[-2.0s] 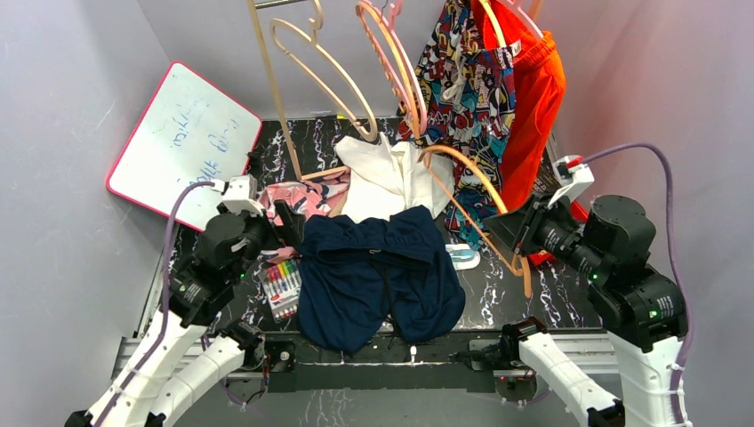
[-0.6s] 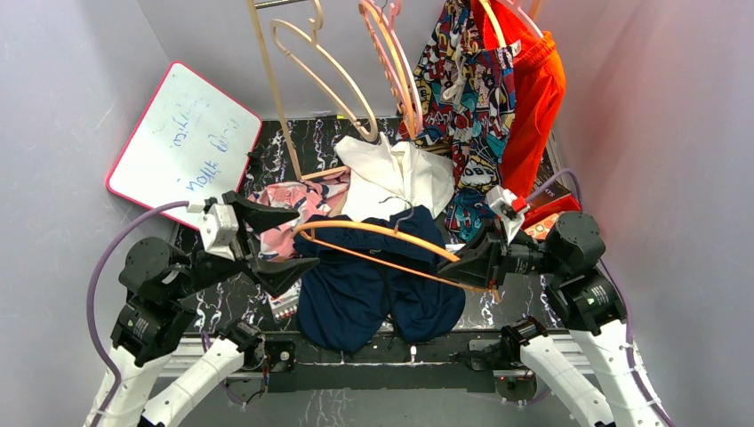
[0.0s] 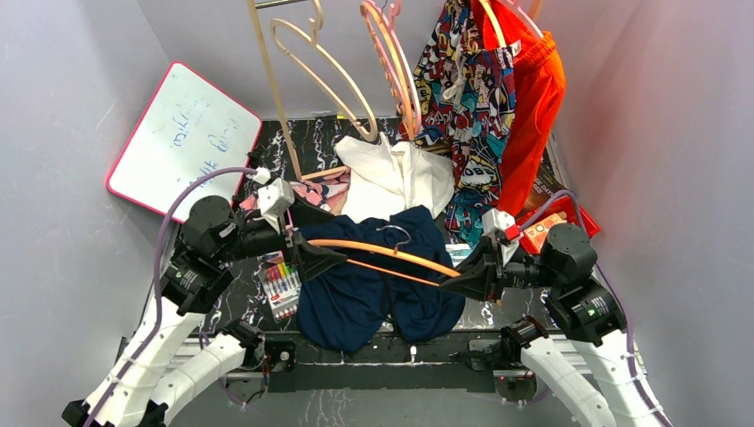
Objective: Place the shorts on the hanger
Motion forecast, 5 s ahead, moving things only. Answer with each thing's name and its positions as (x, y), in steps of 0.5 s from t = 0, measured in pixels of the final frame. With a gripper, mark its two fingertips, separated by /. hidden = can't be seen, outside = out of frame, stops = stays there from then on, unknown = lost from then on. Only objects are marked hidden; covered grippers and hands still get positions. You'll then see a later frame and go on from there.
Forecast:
robot's left gripper: (335, 217)/(347, 256) (349, 236)/(352, 266) (352, 243)/(353, 260) (345, 231)/(351, 245) (350, 242)/(354, 256) (352, 241)/(356, 255) (354, 233)/(358, 247) (355, 233)/(358, 246) (355, 233)/(358, 246) (354, 230)/(360, 246) (335, 212)/(352, 243)
robot's right gripper: (437, 283)/(437, 280) (432, 284)/(432, 280) (428, 280)/(427, 276) (422, 272)/(422, 269) (422, 276)/(421, 264) (416, 267)/(415, 247) (399, 265)/(399, 245) (384, 255)/(385, 243) (384, 246)/(385, 239) (385, 240)/(385, 239) (394, 238)/(394, 237)

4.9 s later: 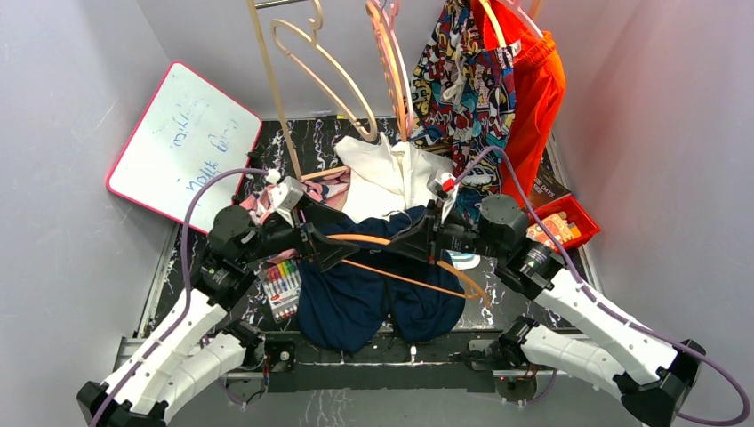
orange hanger: (404, 259) (422, 253) (437, 246) (440, 242) (449, 234) (456, 246) (459, 248) stops
robot's left gripper: (345, 216)/(359, 246) (312, 208)/(339, 230) (241, 210)/(282, 202) (224, 216)/(261, 206) (235, 217)/(274, 208) (263, 228)/(300, 223) (295, 245)/(326, 248) (303, 250)/(330, 245) (308, 250)/(336, 242) (309, 268)/(333, 263) (311, 259)/(332, 256)
robot's right gripper: (388, 242)/(388, 241) (406, 223)/(406, 222) (423, 220)/(424, 220) (420, 219)/(421, 218) (423, 218)/(424, 217) (444, 204)/(445, 203) (449, 220)/(450, 219) (453, 224)/(454, 224) stops

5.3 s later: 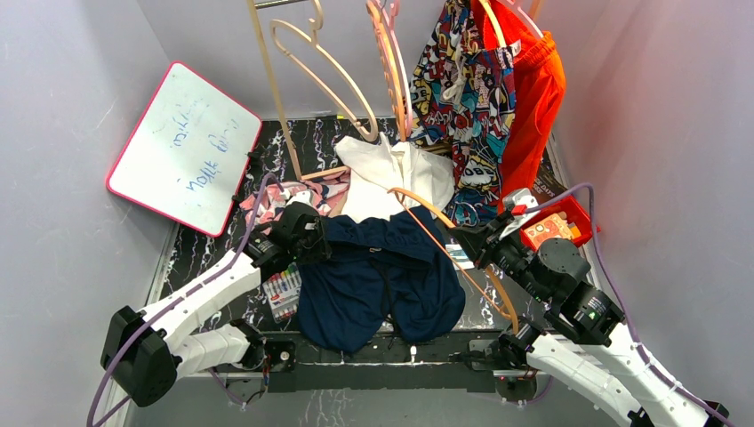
orange hanger: (461, 252) (459, 251) (457, 248) (435, 252) (429, 263) (428, 262) (432, 254) (426, 252) (413, 253) (402, 253) (395, 251)
robot's left gripper: (320, 251)/(329, 249) (327, 227)/(329, 227) (319, 242)/(333, 241) (314, 244)/(327, 243) (320, 243)/(323, 242) (328, 244)/(330, 244) (339, 238)/(341, 238) (346, 237)/(348, 237) (349, 234)/(351, 234) (350, 234)/(352, 234) (352, 229)/(354, 229)
robot's right gripper: (451, 226)/(452, 226) (451, 226)/(452, 226) (449, 224)/(450, 224) (417, 234)/(417, 233) (413, 247)/(414, 247) (410, 246)/(411, 245) (414, 236)/(415, 235) (406, 249)/(407, 249) (393, 240)/(394, 239) (384, 236)/(384, 235) (381, 237)/(381, 236)

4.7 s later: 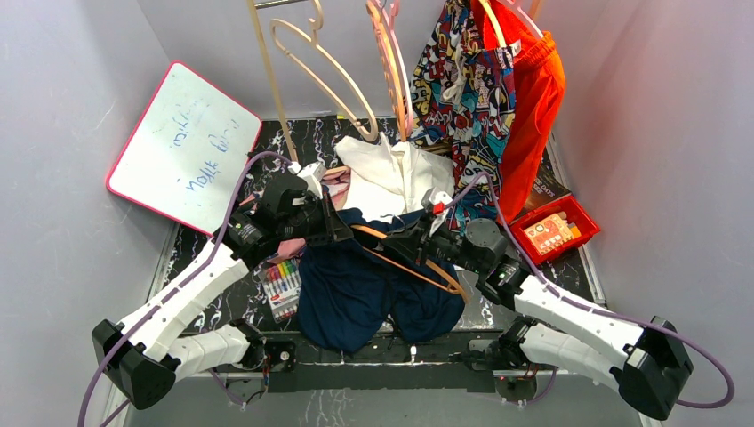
orange hanger: (398, 252) (394, 251) (389, 249) (384, 245) (388, 244) (404, 252) (416, 264) (416, 269) (411, 270) (407, 270) (405, 269)
robot's left gripper: (350, 234)/(352, 234) (352, 229)/(354, 228) (352, 225)/(354, 224) (354, 234)/(366, 233) (342, 226)/(367, 227) (314, 208)/(340, 227) (329, 197)/(345, 243) (356, 214)/(359, 258) (370, 226)/(369, 266) (377, 238)/(376, 267) (379, 255)/(378, 264)
robot's right gripper: (383, 236)/(384, 235) (381, 237)/(382, 237) (386, 241)/(386, 241) (380, 234)/(380, 233) (380, 227)/(380, 226) (390, 226)/(391, 226) (413, 245)/(414, 244) (417, 257)/(417, 256) (414, 259)/(414, 258) (410, 259)/(410, 258) (406, 259)/(406, 258)

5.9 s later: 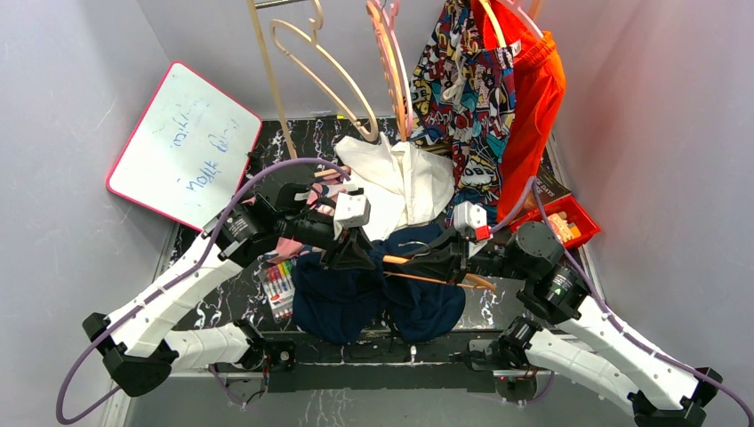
orange hanger: (401, 267) (400, 266) (399, 265) (398, 264) (389, 257) (372, 247) (365, 229) (367, 213) (367, 205) (366, 203) (362, 201)
robot's left gripper: (377, 258)/(376, 267) (380, 253)/(378, 272) (380, 252)/(379, 272) (379, 259)/(378, 268) (374, 253)/(374, 262) (363, 244)/(365, 252) (343, 230)/(347, 238) (343, 215)/(348, 222) (343, 210)/(348, 217) (343, 210)/(348, 217) (335, 205)/(341, 211)
robot's right gripper: (402, 259)/(402, 258) (401, 260)/(401, 259) (401, 259)/(401, 258) (399, 258)/(400, 257) (400, 262)/(403, 243) (410, 260)/(422, 225) (425, 246)/(444, 223) (405, 262)/(416, 252) (400, 257)/(409, 253) stops

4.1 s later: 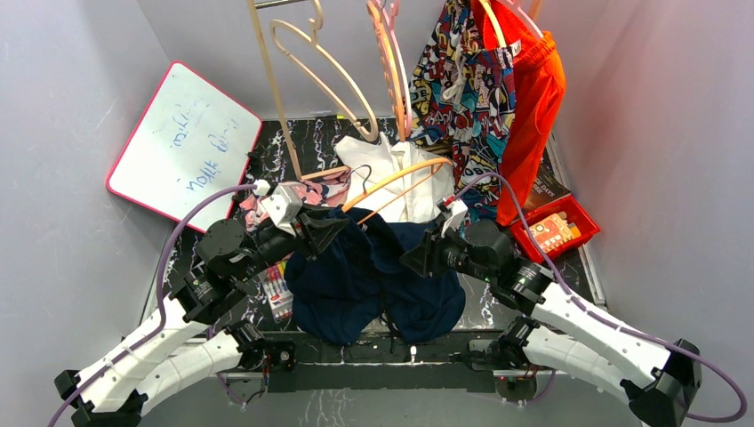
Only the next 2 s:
orange hanger: (366, 204) (365, 203) (360, 199) (355, 197) (351, 196)
robot's left gripper: (343, 210)/(348, 217) (342, 210)/(348, 217) (335, 205)/(341, 211) (335, 206)/(341, 212) (316, 206)/(322, 213)
robot's right gripper: (400, 257)/(409, 253) (398, 256)/(408, 252) (400, 256)/(409, 253) (401, 248)/(401, 248) (422, 197)/(422, 197)

